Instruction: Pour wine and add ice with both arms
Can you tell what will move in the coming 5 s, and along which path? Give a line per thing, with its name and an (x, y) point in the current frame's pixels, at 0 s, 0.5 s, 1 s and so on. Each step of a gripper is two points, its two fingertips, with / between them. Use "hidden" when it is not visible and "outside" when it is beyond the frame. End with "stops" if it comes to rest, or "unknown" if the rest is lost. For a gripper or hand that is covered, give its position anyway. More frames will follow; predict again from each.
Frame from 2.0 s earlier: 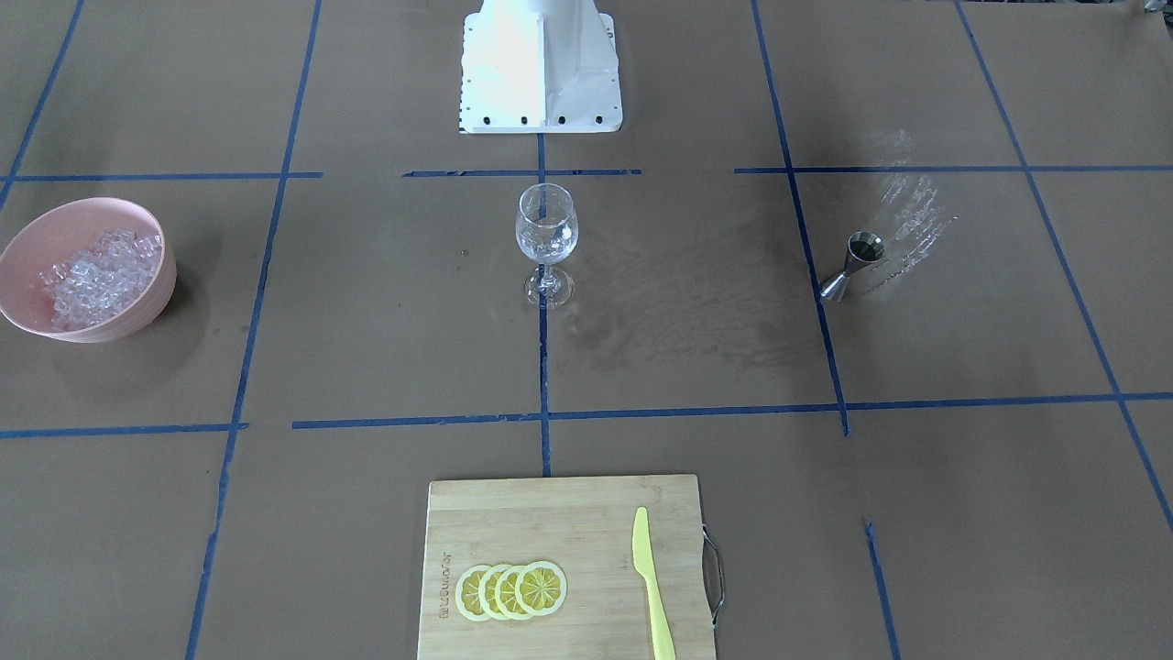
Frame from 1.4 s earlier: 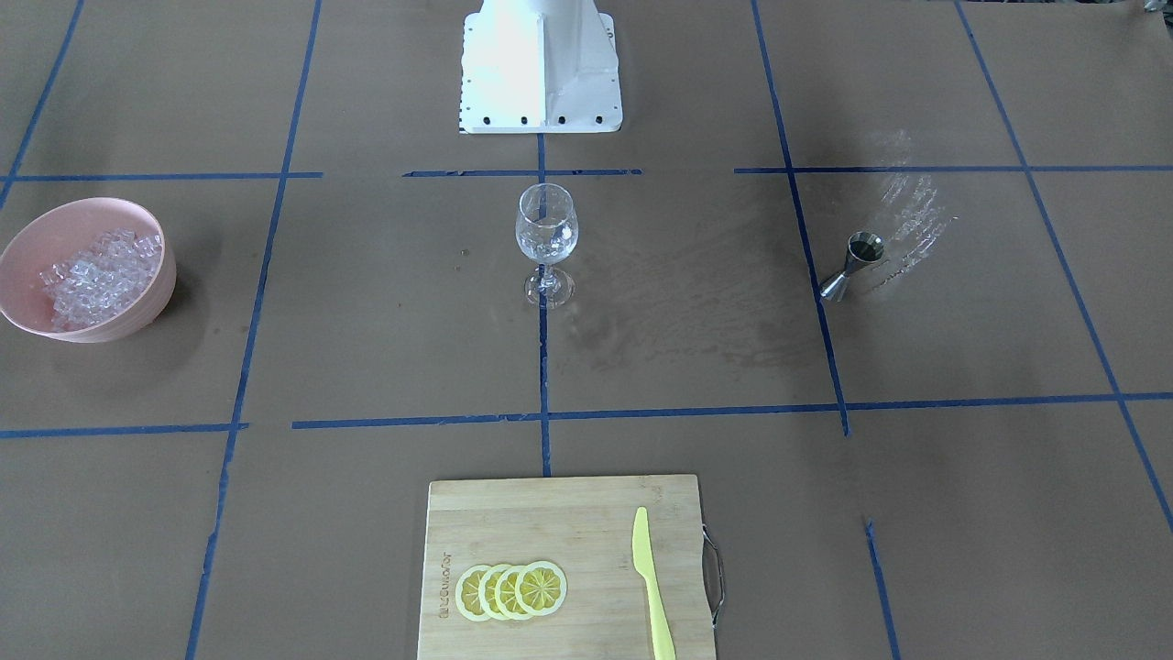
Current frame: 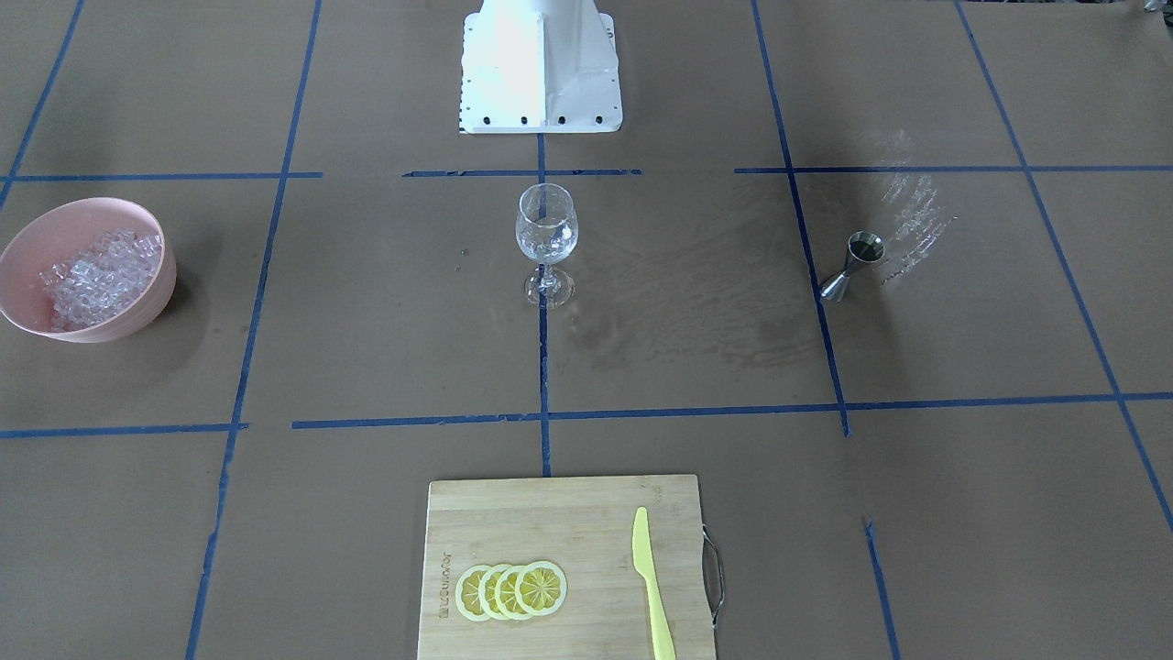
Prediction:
robot's left gripper: outside outside/(1130, 213) (1050, 268)/(974, 238) (972, 261)/(901, 241) (919, 249)/(852, 237) (893, 254)/(829, 245) (884, 270)/(822, 264) (880, 277)/(826, 272) (868, 282)/(836, 279) stops

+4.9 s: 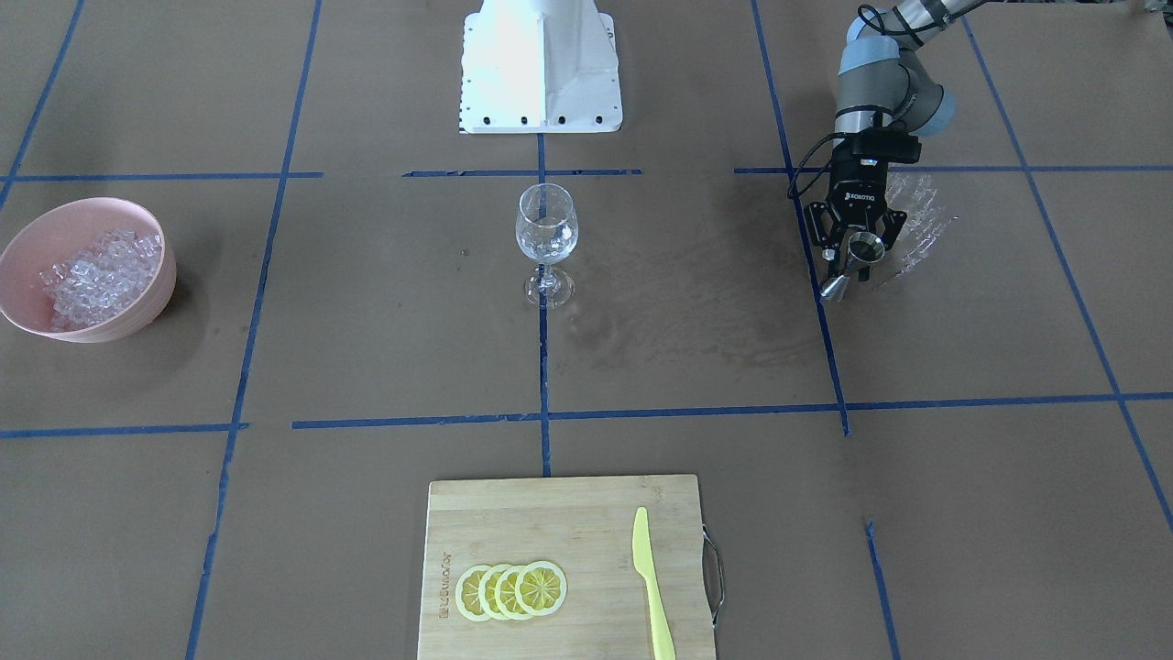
steel jigger: (852, 264) (852, 258) (852, 253) (818, 236) (756, 225) (685, 222) (647, 218) (615, 214) (601, 214) stops
robot's left gripper: (863, 281)/(835, 278) (857, 280)/(842, 279) (858, 274)/(844, 273) (826, 249)/(811, 246) (758, 251)/(742, 247) (689, 244)/(673, 241) (634, 235)/(619, 234) (615, 233)/(602, 233) (611, 230)/(601, 233) (615, 229)/(608, 234) (619, 225)/(615, 232)

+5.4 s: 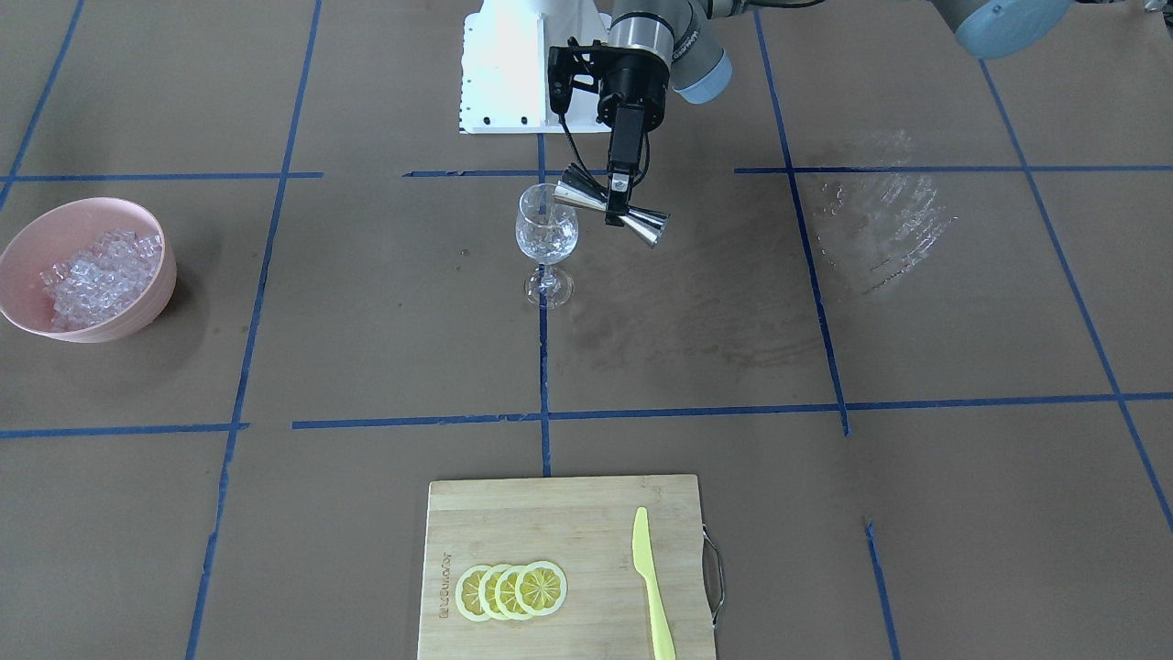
steel jigger: (609, 205) (597, 198) (590, 194) (598, 194) (676, 206) (754, 217) (818, 228) (845, 235) (872, 242) (881, 246) (866, 248)
robot's left gripper: (618, 216)/(617, 225) (601, 207)/(603, 216) (599, 199)/(600, 209) (593, 210)/(590, 218) (642, 249)/(635, 251) (750, 251)/(738, 248) (838, 244)/(823, 239) (898, 264)/(882, 259) (901, 272)/(887, 268) (870, 263)/(856, 259) (854, 266)/(840, 263)

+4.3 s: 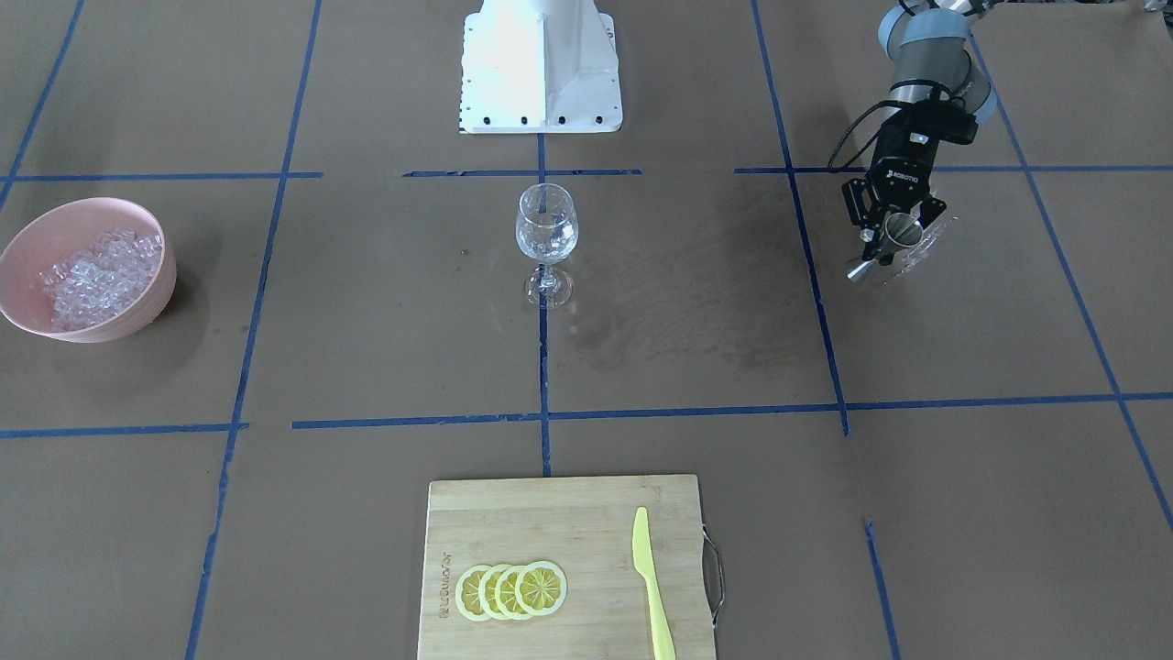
steel jigger: (887, 246) (872, 247) (857, 249) (848, 249) stops
robot's left gripper: (883, 264)/(869, 261) (859, 266)/(845, 262) (849, 265)/(836, 261) (847, 264)/(834, 261) (848, 264)/(834, 261) (855, 265)/(827, 258) (876, 260)/(817, 246) (894, 248)/(830, 236) (913, 238)/(845, 223) (978, 278)/(900, 260) (1124, 353)/(1027, 334)

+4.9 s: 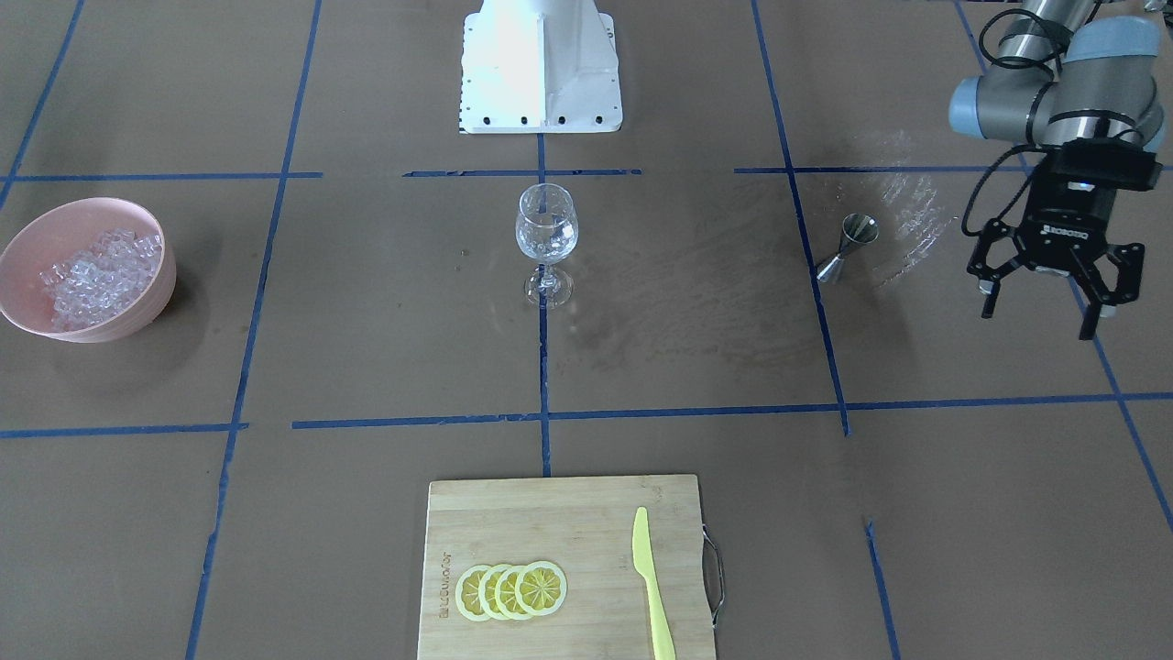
robot's left gripper: (1076, 334)/(985, 315) outside/(1166, 350) outside outside outside outside outside stops
robot's right gripper: outside outside outside outside outside outside outside (55, 272)/outside (115, 288)/(66, 288) (104, 271)/(62, 272) (105, 270)/(64, 270)

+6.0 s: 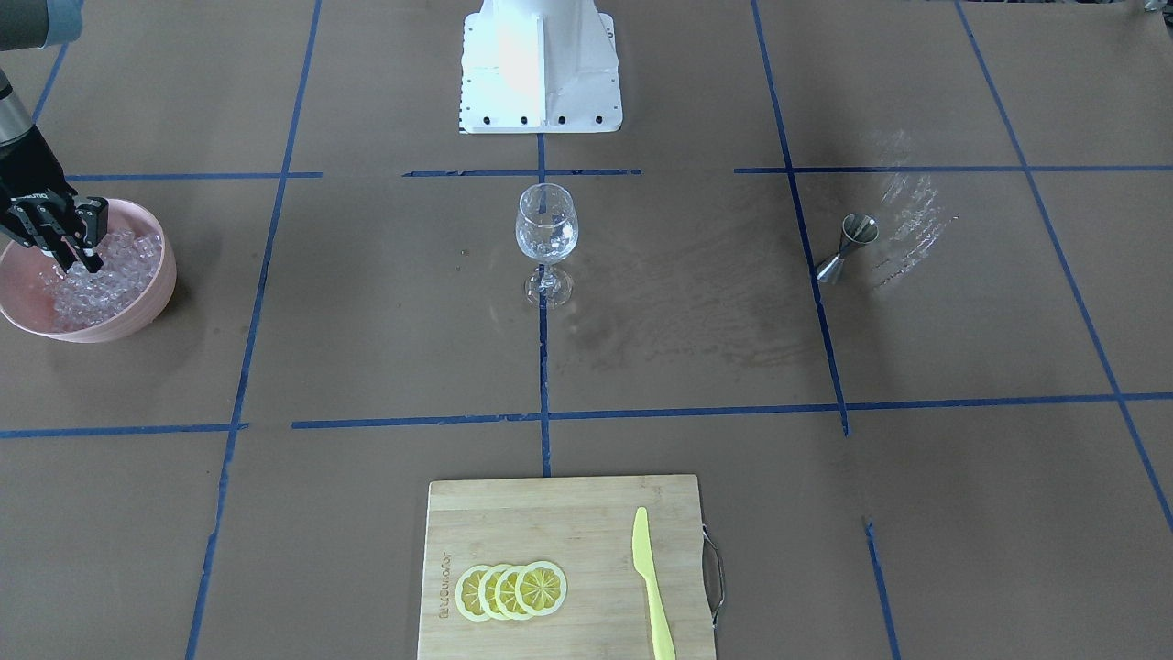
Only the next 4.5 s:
clear ice cube: (84, 271) (95, 253) (178, 235) (315, 216) (452, 198) (513, 192) (544, 191) (545, 206) (546, 222) (546, 235)
robot's right gripper: (100, 272)/(80, 273) (104, 256)/(83, 258) (168, 246)/(145, 251) (314, 226)/(290, 232) (471, 188)/(448, 194) (557, 183)/(535, 187) (561, 183)/(540, 186) (578, 176)/(522, 185) (572, 173)/(496, 187) (416, 224)/(333, 245)

